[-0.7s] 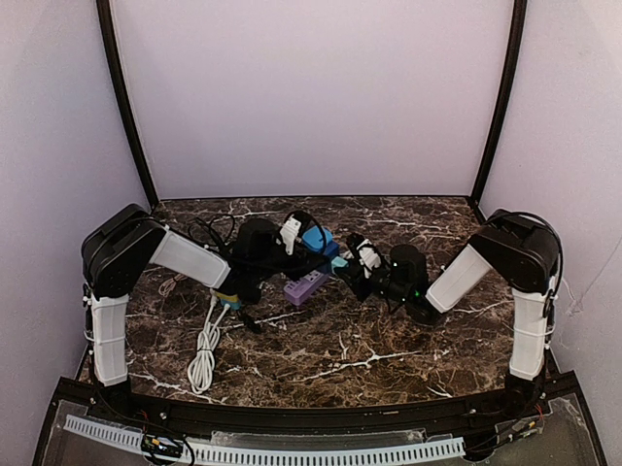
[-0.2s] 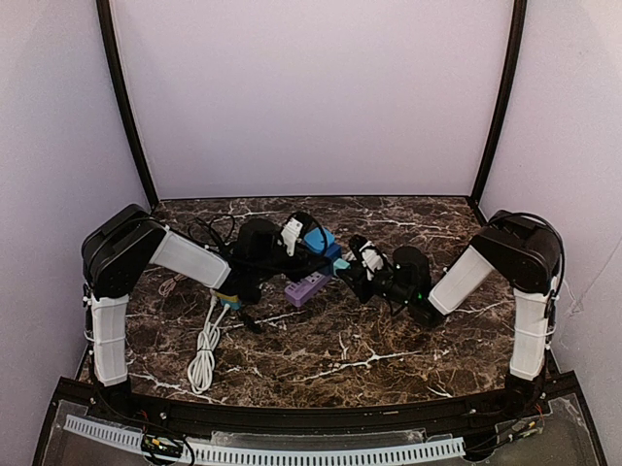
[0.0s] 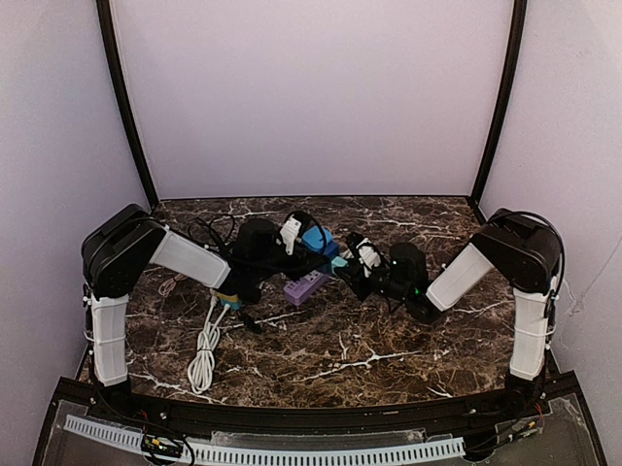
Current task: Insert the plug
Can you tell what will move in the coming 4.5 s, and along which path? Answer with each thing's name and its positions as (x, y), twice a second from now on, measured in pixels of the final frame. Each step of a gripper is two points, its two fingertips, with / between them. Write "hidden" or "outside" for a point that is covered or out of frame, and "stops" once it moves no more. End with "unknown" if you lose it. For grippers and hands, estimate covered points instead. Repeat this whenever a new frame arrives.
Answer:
purple power strip: (310, 283) (314, 288) (317, 292) (318, 294) stops
blue cube socket: (322, 249) (328, 254) (333, 258) (333, 260) (332, 261) (330, 261) (334, 263) (335, 264) (330, 265) (331, 268)
small teal plug: (339, 265) (345, 272) (350, 278) stops
robot's left gripper: (313, 253)/(323, 259) (312, 253)/(322, 259) (322, 261)/(331, 270) (323, 261)/(332, 271) (320, 263)/(329, 276) (318, 264)/(324, 274) (323, 269)/(329, 282) (325, 283)/(332, 300) (322, 282)/(329, 300) (320, 229)/(331, 253)
robot's right gripper: (337, 268)/(342, 263) (337, 269)/(343, 264) (347, 282)/(356, 273) (348, 283)/(354, 276) (347, 282)/(353, 276) (345, 283)/(350, 276) (345, 285)/(352, 276) (344, 286)/(354, 273) (343, 275)/(355, 260) (383, 219)/(411, 206)

